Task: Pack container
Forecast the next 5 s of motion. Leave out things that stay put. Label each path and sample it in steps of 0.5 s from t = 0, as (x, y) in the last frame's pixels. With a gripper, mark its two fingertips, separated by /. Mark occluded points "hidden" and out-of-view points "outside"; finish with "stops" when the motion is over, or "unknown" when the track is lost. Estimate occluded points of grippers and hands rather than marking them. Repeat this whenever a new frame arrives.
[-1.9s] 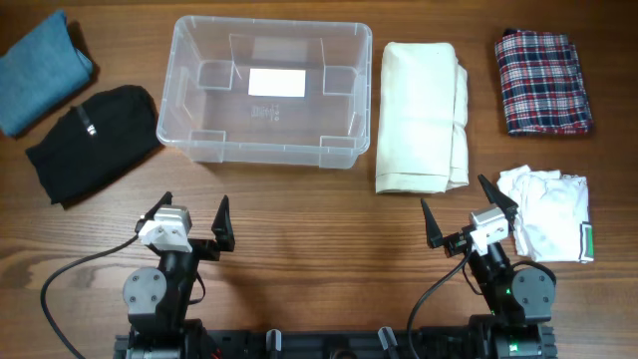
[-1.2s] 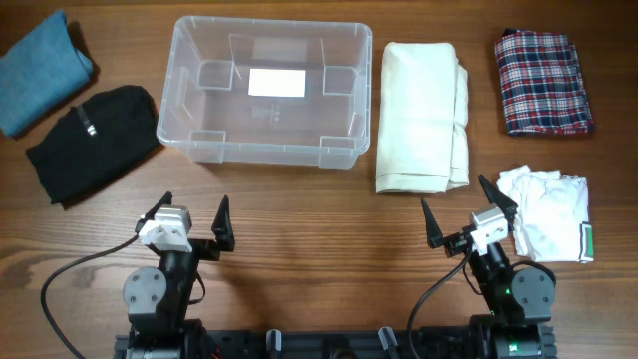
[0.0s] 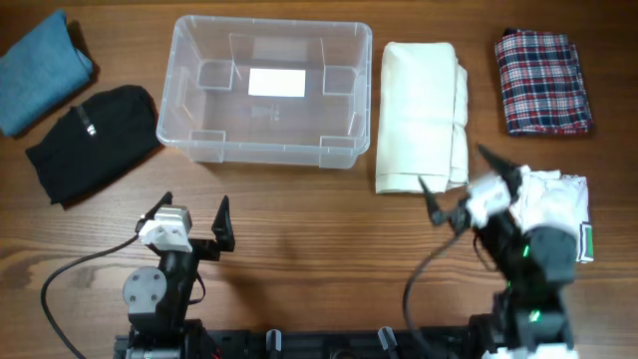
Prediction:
folded cream cloth: (422, 118) (422, 118) (422, 118) (422, 118) (412, 119) (427, 113) (418, 75) (298, 37) (244, 41) (244, 56) (268, 94)
robot's right gripper: (417, 173)/(470, 142) (416, 75)/(456, 68) (442, 115)/(475, 128) (437, 116)/(465, 126) (422, 119)/(434, 124) (431, 126)/(431, 127) (466, 42)/(467, 41) outside (287, 37)/(287, 35) (281, 42)/(281, 41) (256, 87)/(262, 46)

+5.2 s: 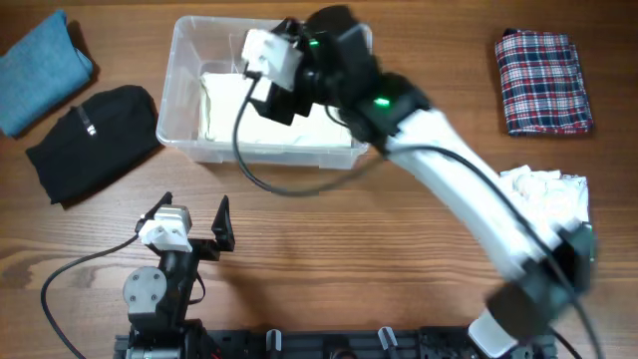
folded plaid cloth: (543, 82) (543, 82) (543, 82) (543, 82) (538, 80) (524, 72) (440, 32) (250, 42) (217, 58) (217, 70) (245, 92)
robot's right gripper: (251, 98)/(268, 41) (456, 7)/outside (588, 70)/(626, 97) (587, 97)/(628, 118) (561, 106)/(591, 120) (545, 103)/(546, 103) (461, 5)/(463, 5) (262, 16)/(265, 14) (209, 56)/(212, 55) (187, 81)/(217, 69) (206, 87)/(251, 55)

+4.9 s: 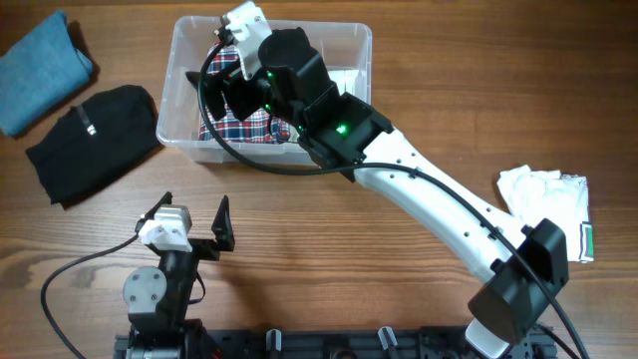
white garment with green label: (547, 214) (547, 214) (547, 214) (547, 214) (546, 213) (540, 193) (504, 146) (434, 106) (327, 85) stops
robot's right gripper: (195, 78)/(242, 47) (351, 65)/(405, 55) (619, 159)/outside (568, 191)/(605, 229) (556, 227)/(573, 275) (554, 203)/(572, 243) (526, 194)/(530, 202) (438, 84)/(444, 81) (346, 90)/(354, 87) (319, 76)/(336, 71) (300, 53)/(346, 40)

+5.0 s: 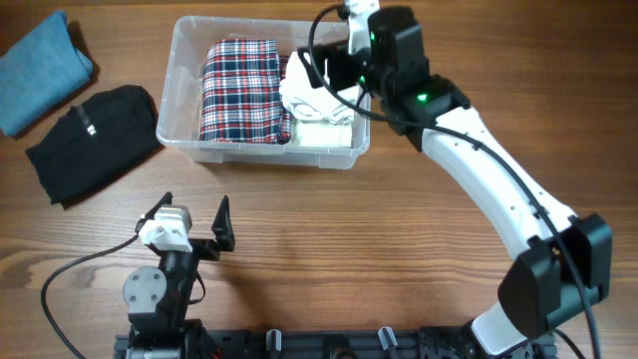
folded black garment: (95, 143) (95, 143) (95, 143) (95, 143) (95, 143) (95, 143) (98, 139) (106, 130) (104, 107) (95, 73) (96, 46)
robot's left gripper: (174, 193)/(227, 197) (170, 193)/(223, 196) (165, 177)/(223, 187) (121, 142)/(181, 137) (68, 165)/(111, 130) (120, 196)/(120, 151) (107, 207)/(99, 165) (95, 178)/(95, 177) (86, 125)/(86, 125) (91, 103)/(91, 103) (73, 29)/(73, 28)
robot's right gripper: (300, 53)/(346, 40) (520, 13)/(564, 43) (537, 21)/(579, 54) stops

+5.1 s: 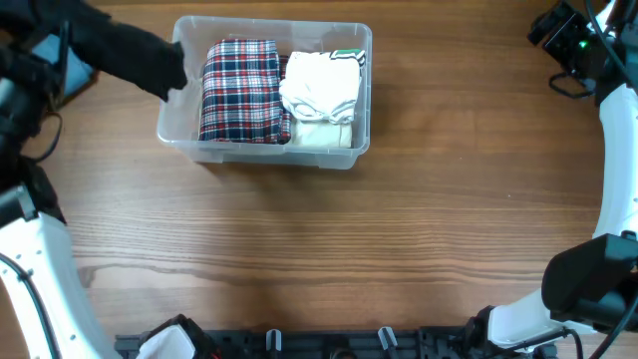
folded black garment: (98, 42) (116, 33) (274, 48) (344, 56) (335, 66) (334, 68) (326, 72) (315, 75) (313, 76) (313, 78) (314, 84)
robot's left gripper: (58, 19)/(58, 19) outside (274, 30)/(274, 30) (327, 28)/(327, 28) (315, 33)/(315, 33) (315, 41)/(315, 41) (302, 51)/(302, 42) (271, 39)/(270, 27) (257, 21)/(273, 10) (311, 19)/(319, 22) (320, 73)/(320, 73)

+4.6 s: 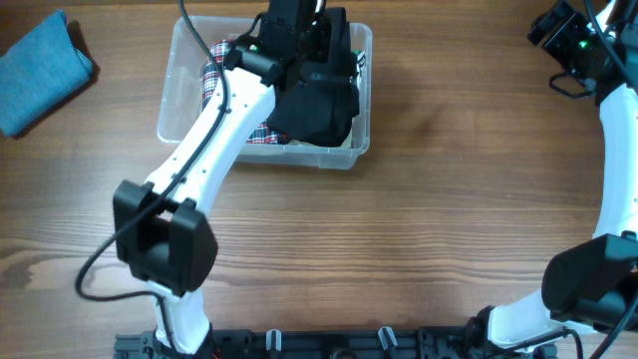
folded black garment: (313, 78) (314, 85) (315, 91) stops
folded blue denim cloth: (41, 73) (41, 73) (41, 73) (41, 73) (41, 73) (40, 74) (39, 75) (49, 71) (103, 49) (143, 53) (181, 62)
robot's left gripper: (309, 26)/(311, 27) (322, 74)/(322, 74) (301, 40)/(347, 43) (87, 63)/(140, 37) (45, 69)/(103, 74) (8, 93)/(64, 111) (24, 93)/(28, 95) (78, 94)/(80, 94) (88, 56)/(91, 55) (203, 54)/(205, 54) (266, 80)/(267, 80)

